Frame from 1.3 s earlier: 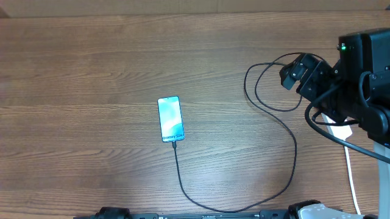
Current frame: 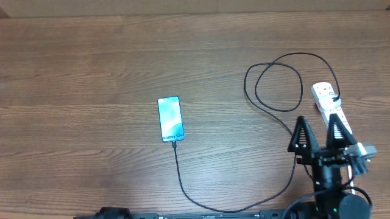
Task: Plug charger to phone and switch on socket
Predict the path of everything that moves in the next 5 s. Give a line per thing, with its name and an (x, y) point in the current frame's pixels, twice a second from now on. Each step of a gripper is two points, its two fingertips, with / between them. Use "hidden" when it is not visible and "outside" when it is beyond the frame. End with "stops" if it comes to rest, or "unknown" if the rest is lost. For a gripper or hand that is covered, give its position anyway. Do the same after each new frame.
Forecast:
robot's left gripper: outside outside outside outside outside outside outside/(93, 216) (87, 145)/(124, 142) (108, 126)/(140, 126) (115, 126)/(148, 131) (116, 126)/(148, 131)
robot's right gripper: (302, 117)/(332, 114) (298, 115)/(326, 113) (299, 114)/(323, 117) (291, 118)/(317, 124) stops

